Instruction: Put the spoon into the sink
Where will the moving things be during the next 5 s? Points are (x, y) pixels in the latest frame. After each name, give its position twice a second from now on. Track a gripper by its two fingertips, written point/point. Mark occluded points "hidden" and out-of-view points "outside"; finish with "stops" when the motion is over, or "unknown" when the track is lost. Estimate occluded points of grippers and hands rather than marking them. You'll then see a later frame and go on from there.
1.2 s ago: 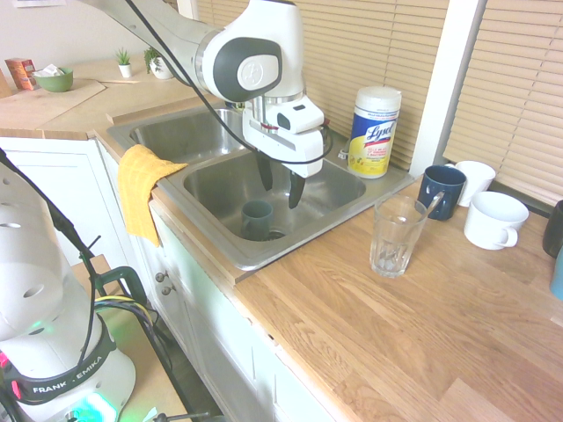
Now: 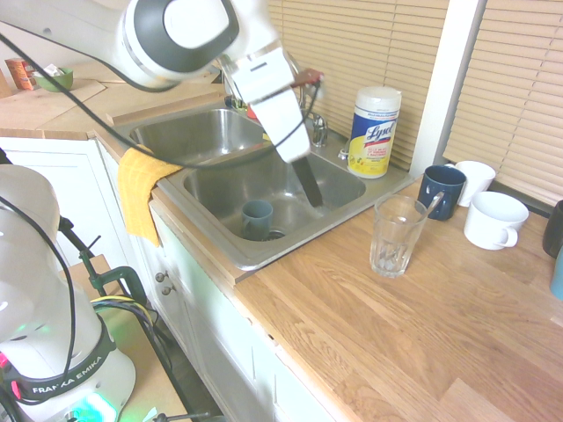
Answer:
metal spoon: (411, 231) (411, 231) (411, 231) (411, 231) (413, 230) (415, 229) (416, 221) (416, 201) (416, 181) (411, 120) (338, 112)
clear drinking glass: (396, 236) (396, 236) (396, 236) (396, 237) (399, 237) (402, 238) (404, 239) stops
robot gripper: (318, 206)/(313, 192) (361, 234)/(354, 216) (411, 256)/(400, 234) (434, 238)/(422, 219) (433, 232)/(423, 216) (432, 227)/(424, 214) (430, 214)/(424, 204) (427, 192)/(422, 185) (423, 170)/(420, 166) (418, 98)/(416, 95) (341, 88)/(339, 86)

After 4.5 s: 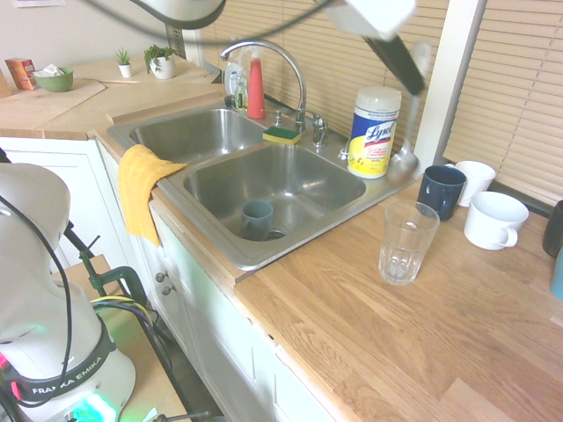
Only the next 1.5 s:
metal spoon: (411, 115) (333, 112) (305, 165) (300, 215)
robot gripper: (418, 92)/(415, 90) (336, 87)/(334, 85) (304, 149)/(302, 147) (298, 206)/(296, 205)

